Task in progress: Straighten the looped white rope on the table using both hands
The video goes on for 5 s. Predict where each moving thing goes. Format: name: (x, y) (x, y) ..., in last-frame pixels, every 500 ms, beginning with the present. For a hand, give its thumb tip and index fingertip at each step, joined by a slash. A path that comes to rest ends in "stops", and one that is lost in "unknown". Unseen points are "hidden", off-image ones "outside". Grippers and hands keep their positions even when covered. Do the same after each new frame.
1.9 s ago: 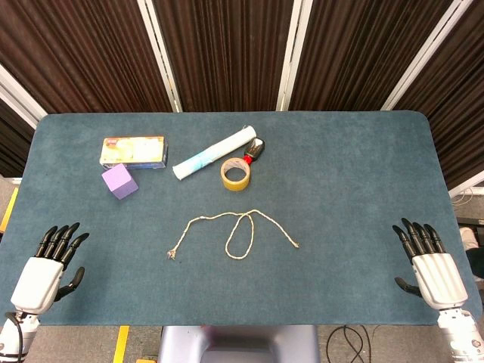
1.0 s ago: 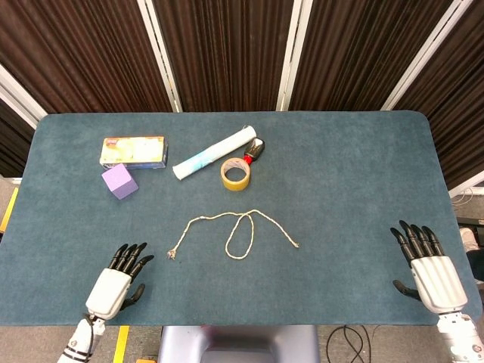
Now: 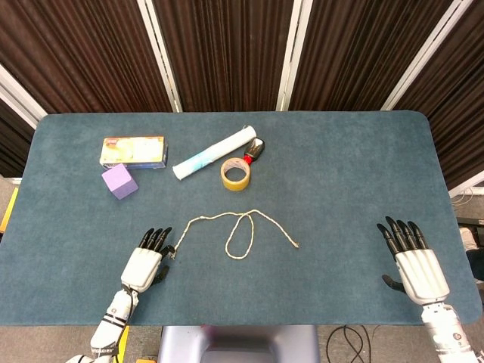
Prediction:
left robot hand: (167, 267)/(173, 251) (173, 256)/(176, 248) (174, 255)/(177, 247) (174, 254)/(176, 247) (174, 253)/(175, 246) (175, 253)/(176, 246) (173, 250)/(174, 242) (168, 246)/(170, 239) (166, 245)/(167, 238) stops
right robot hand: (383, 276)/(378, 225) (386, 276)/(381, 224) (387, 275)/(383, 223) (388, 275)/(384, 223) (390, 276)/(386, 223) (390, 276)/(386, 224) (381, 275)/(374, 224) (358, 271)/(350, 225) (320, 256)/(315, 232) (300, 250)/(296, 237) (295, 248)/(291, 238)

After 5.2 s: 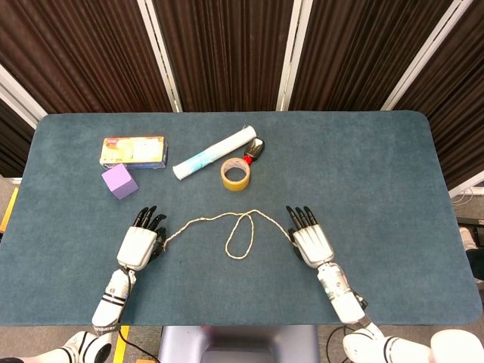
left robot hand: (163, 243)/(164, 236) (162, 243)/(163, 235) (161, 242)/(163, 234) (150, 237)/(152, 230) (124, 230)/(126, 224) (96, 229)/(97, 222) (88, 232)/(89, 225) (93, 236)/(94, 230) (99, 237)/(101, 228) (99, 235)/(104, 212) (100, 236)/(102, 204)
right robot hand: (295, 247)/(291, 237) (293, 244)/(291, 237) (295, 240)/(293, 234) (307, 234)/(306, 227) (329, 227)/(328, 219) (352, 222)/(352, 214) (368, 220)/(369, 211) (374, 221)/(374, 213) (374, 224)/(375, 216) (377, 227)/(378, 216) (379, 237)/(378, 206)

